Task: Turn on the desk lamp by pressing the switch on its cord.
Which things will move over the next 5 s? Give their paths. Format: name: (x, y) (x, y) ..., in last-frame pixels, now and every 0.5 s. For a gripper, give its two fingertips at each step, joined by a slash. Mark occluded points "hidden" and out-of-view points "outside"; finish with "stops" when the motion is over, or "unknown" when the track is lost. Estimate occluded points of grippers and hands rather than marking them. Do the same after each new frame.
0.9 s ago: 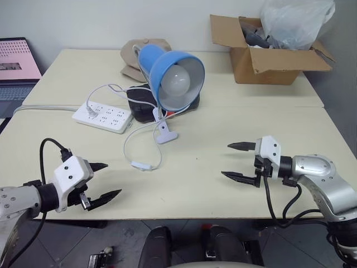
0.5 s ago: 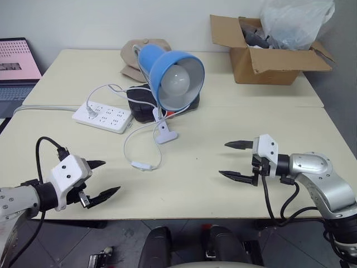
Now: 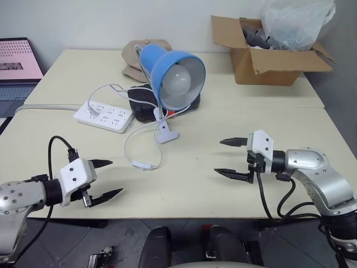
white inline cord switch: (142, 166) (142, 166) (143, 164) (144, 161) (174, 152) (189, 154) stops
left gripper: (113, 162)/(123, 188) (132, 147)/(138, 172) (137, 154)/(141, 169) (141, 159)/(142, 166) (169, 150)/(171, 158) (184, 151)/(186, 160) stops
right gripper: (219, 142)/(214, 169) (214, 150)/(209, 179) (218, 150)/(212, 178) (220, 150)/(214, 178) (220, 140)/(213, 169) (194, 137)/(190, 166) (189, 141)/(185, 168) (189, 144)/(186, 168) (190, 151)/(189, 161) (192, 151)/(190, 162) (200, 143)/(197, 168)

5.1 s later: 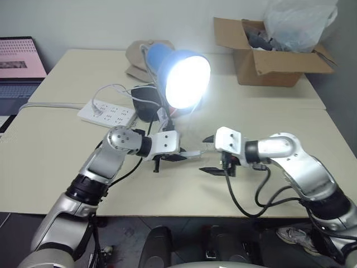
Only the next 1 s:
left gripper: (186, 151)/(187, 159) (193, 149)/(195, 156) (189, 137)/(190, 159)
right gripper: (202, 141)/(199, 169) (227, 142)/(216, 166) (233, 144)/(220, 166)

